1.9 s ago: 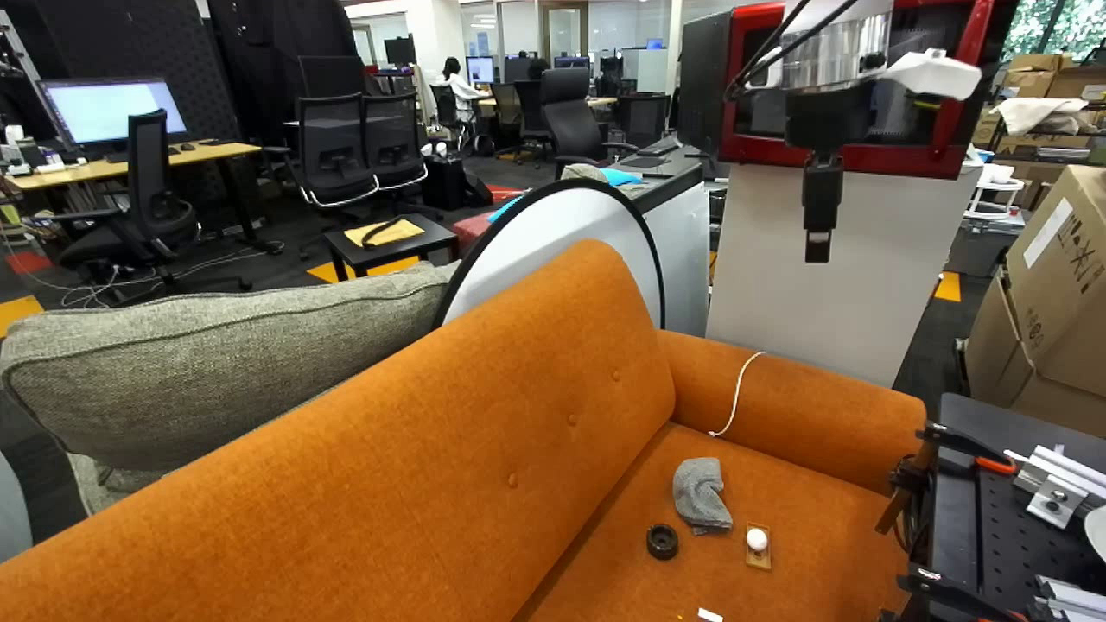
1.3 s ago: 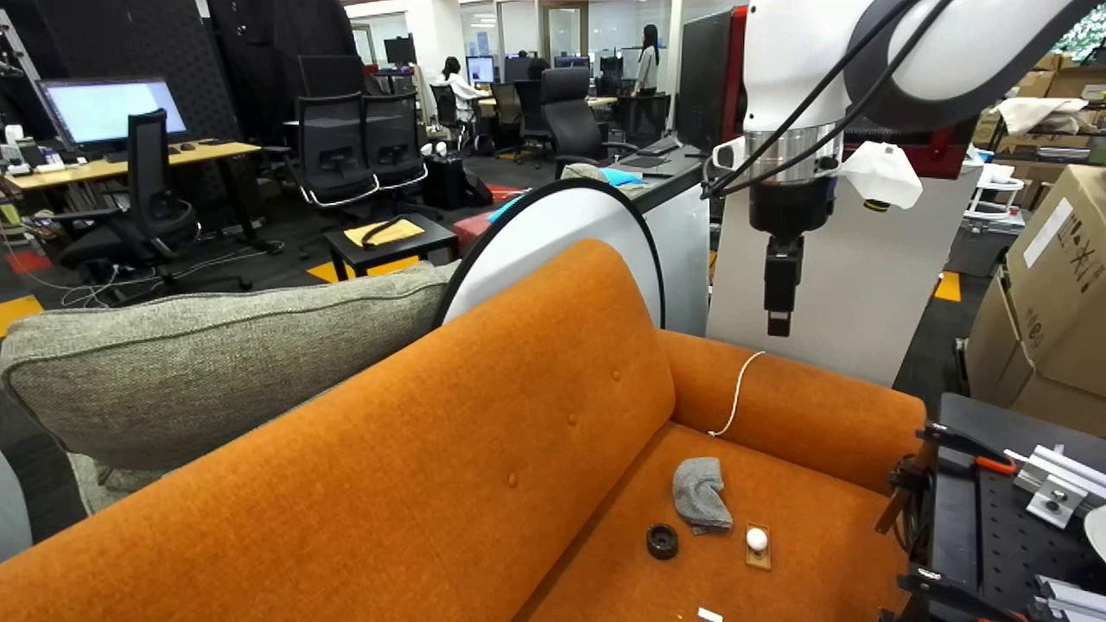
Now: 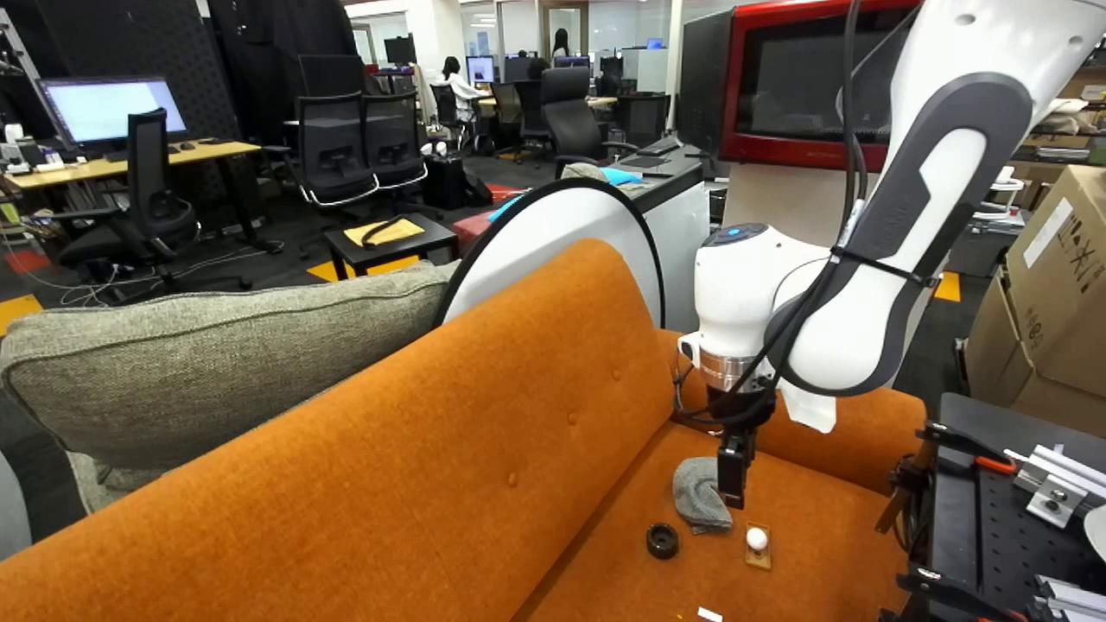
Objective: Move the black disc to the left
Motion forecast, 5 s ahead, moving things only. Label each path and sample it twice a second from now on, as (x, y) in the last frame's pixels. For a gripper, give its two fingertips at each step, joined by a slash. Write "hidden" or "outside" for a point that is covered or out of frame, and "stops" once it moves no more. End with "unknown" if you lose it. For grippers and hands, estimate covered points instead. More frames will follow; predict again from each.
gripper: (743, 458)/(734, 502) (742, 452)/(733, 496) (705, 450)/(694, 492) (680, 488)/(666, 529) (672, 510)/(658, 549) (668, 510)/(654, 549) (667, 516)/(654, 557) (669, 532)/(656, 572) (663, 540)/(650, 581) (665, 543)/(652, 579) (662, 549)/(657, 564)

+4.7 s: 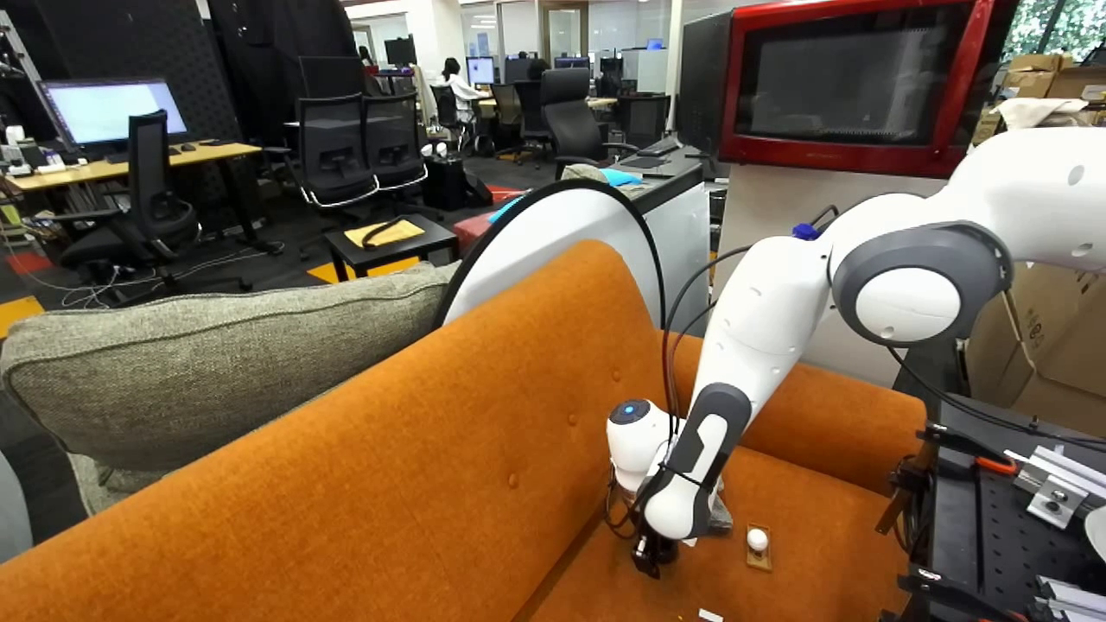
black disc: (662, 544) (658, 546) (646, 541) (630, 535) (626, 546) (653, 601) hidden hidden hidden hidden hidden
gripper: (664, 546)/(654, 572) (661, 550)/(657, 559) (646, 545)/(643, 551) (626, 538)/(623, 545) (623, 548)/(621, 556) (658, 612)/(659, 620) outside outside outside outside outside

